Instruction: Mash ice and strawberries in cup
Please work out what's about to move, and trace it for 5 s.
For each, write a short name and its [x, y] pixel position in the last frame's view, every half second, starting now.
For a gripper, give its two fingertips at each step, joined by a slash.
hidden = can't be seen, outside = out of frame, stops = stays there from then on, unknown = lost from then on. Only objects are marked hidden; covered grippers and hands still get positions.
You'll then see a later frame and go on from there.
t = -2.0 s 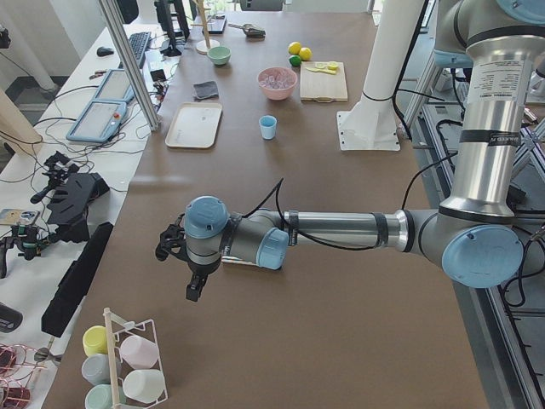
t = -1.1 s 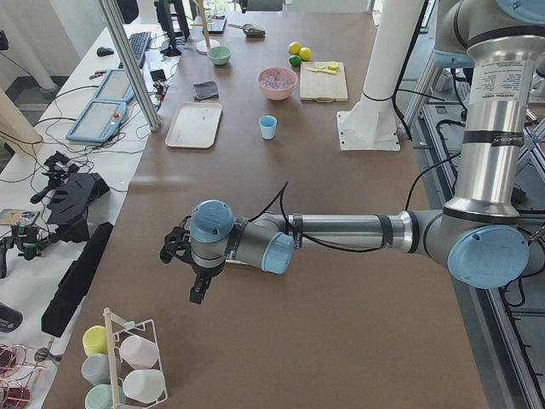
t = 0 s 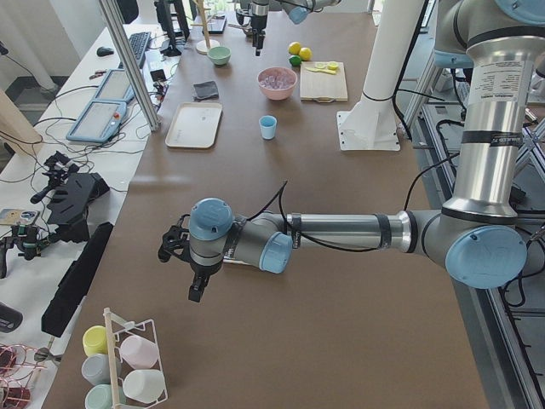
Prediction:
right gripper: [257, 56]/[258, 55] [269, 70]/[270, 69] [277, 78]/[278, 76] [282, 82]/[283, 80] [285, 85]/[286, 82] stops

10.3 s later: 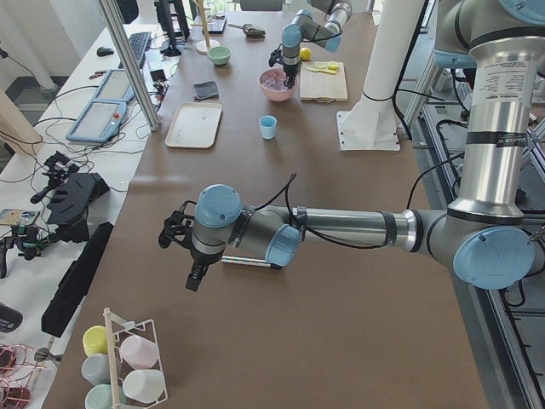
left gripper: [191, 290]/[193, 286] [191, 290]/[193, 286] [190, 289]/[192, 286] [189, 288]/[191, 285] [189, 289]/[192, 286] [191, 291]/[193, 288] [193, 293]/[195, 290] [196, 295]/[198, 292] [200, 297]/[202, 293] [207, 297]/[210, 294] [215, 298]/[218, 294]
right gripper: [290, 89]/[285, 86] [290, 89]/[284, 85] [278, 89]/[274, 86] [266, 90]/[264, 88] [260, 95]/[258, 94] [260, 106]/[259, 104] [261, 116]/[260, 114] [263, 114]/[263, 112] [266, 111]/[265, 108] [265, 98]/[264, 95] [264, 85]/[264, 83]

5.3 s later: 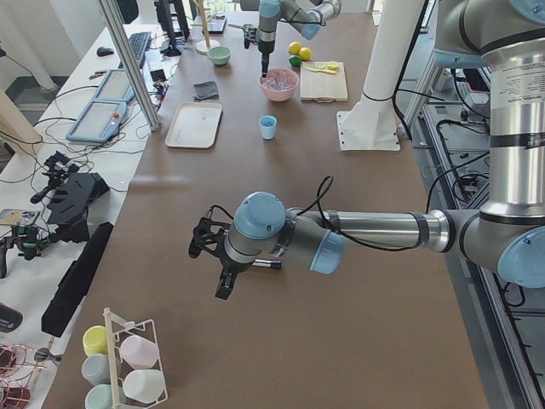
right gripper: [264, 78]/[264, 76] [266, 78]/[266, 76] [269, 77]/[270, 75] [276, 74]/[278, 72] [282, 72]/[286, 69] [284, 74]/[288, 71] [286, 77]/[291, 74] stops

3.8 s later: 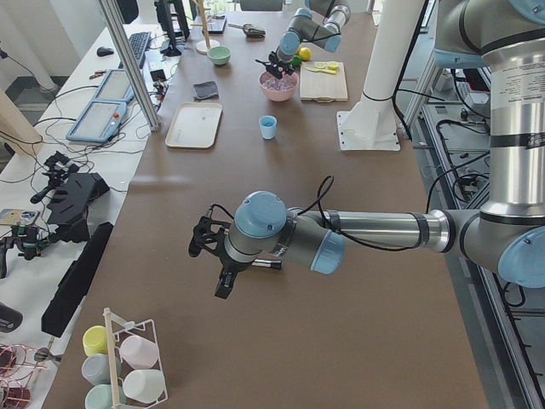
clear ice cube: [280, 85] [280, 85] [280, 85] [280, 85] [280, 85] [282, 84] [282, 83] [280, 79] [279, 82] [276, 91] [271, 109]
right gripper: [284, 78]/[290, 75] [285, 79]/[291, 76] [285, 80]/[291, 76] [285, 80]/[291, 77] [285, 81]/[290, 78] [284, 83]/[287, 80] [282, 83]/[285, 80] [279, 78]/[283, 77] [277, 82]/[281, 82] [274, 91]/[278, 91] [269, 109]/[273, 109]

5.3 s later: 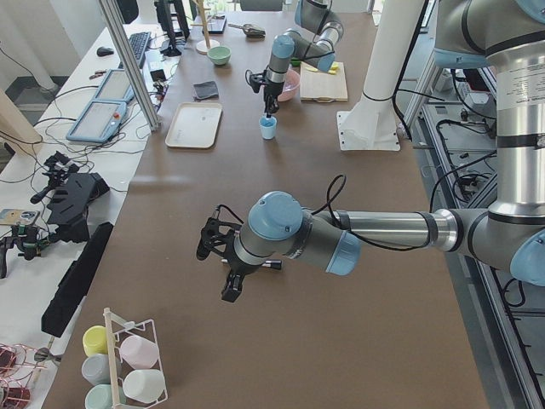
right gripper: [267, 118]/[270, 118] [268, 111]/[271, 110] [270, 103]/[272, 101] [274, 94]/[275, 93] [280, 86]/[282, 85] [286, 84]/[287, 82] [289, 86]/[290, 84] [290, 89]/[291, 87] stops

